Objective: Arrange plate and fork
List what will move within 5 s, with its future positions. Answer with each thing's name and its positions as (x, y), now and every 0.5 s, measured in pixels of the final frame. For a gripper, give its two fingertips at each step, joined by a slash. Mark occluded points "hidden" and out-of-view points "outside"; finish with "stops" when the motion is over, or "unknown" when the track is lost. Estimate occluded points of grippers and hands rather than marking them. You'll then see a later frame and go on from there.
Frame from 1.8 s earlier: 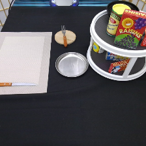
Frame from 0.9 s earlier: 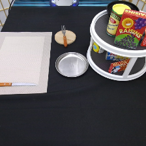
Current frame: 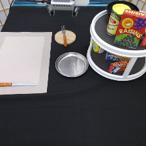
round metal plate: (72, 65) (72, 65) (72, 65) (72, 65) (72, 65) (72, 64) (72, 64) (71, 64) (68, 65) (66, 66) (65, 66)
gripper: (54, 15)/(72, 15) (54, 26)/(72, 26) (50, 40)/(68, 39) (54, 51)/(71, 49) (55, 56)/(71, 55) (58, 60)/(74, 58) (59, 62)/(74, 60) (58, 62)/(73, 60) (51, 59)/(66, 58) (42, 57)/(57, 56) (35, 58)/(51, 59)

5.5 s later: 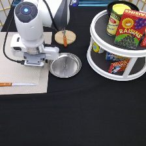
round metal plate: (65, 65) (65, 65) (65, 65) (65, 65) (65, 65) (65, 65) (65, 65) (65, 65) (62, 65) (56, 66) (46, 66)
gripper: (30, 61)/(46, 62) (21, 58)/(37, 60) (19, 52)/(37, 55) (32, 48)/(51, 49) (45, 51)/(63, 51) (49, 60)/(66, 60) (54, 67)/(70, 66) (55, 70)/(71, 68) (53, 70)/(69, 69) (44, 70)/(60, 69) (35, 70)/(51, 68)

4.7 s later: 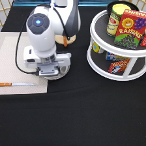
round metal plate: (54, 67) (43, 66) (35, 64) (30, 62) (24, 62) (18, 62) stops
gripper: (41, 70)/(57, 69) (32, 69)/(47, 68) (24, 67)/(40, 66) (20, 66)/(36, 65) (15, 62)/(30, 62) (12, 60)/(27, 60) (12, 59)/(27, 58) (12, 57)/(27, 55) (9, 57)/(25, 55) (5, 54)/(23, 52) (9, 46)/(28, 44)

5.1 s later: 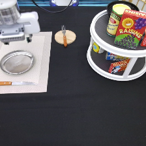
gripper: (10, 43)/(28, 41) (16, 28)/(36, 26) (29, 26)/(47, 22) (41, 25)/(58, 21) (46, 30)/(61, 26) (51, 31)/(65, 28) (53, 34)/(67, 31) (57, 37)/(70, 34) (58, 38)/(71, 37) (58, 38)/(69, 38) (61, 39)/(64, 38)

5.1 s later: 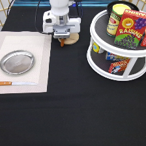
wooden-handled fork: (63, 36) (56, 29) (45, 24) (38, 23) (33, 24) (35, 26) (34, 29) (30, 34) (26, 38) (25, 39) (25, 40)
gripper: (61, 38)/(64, 38) (56, 31)/(59, 31) (43, 27)/(46, 27) (34, 25)/(36, 25) (31, 25)/(33, 26) (33, 27)/(34, 28) (32, 29)/(33, 30) (27, 34)/(27, 36) (24, 39)/(24, 40) (23, 39)/(22, 41) (22, 39)/(22, 41)

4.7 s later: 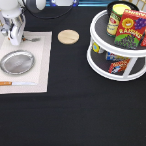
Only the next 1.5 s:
gripper: (22, 39)/(22, 41) (23, 39)/(22, 42) (21, 29)/(18, 38) unknown

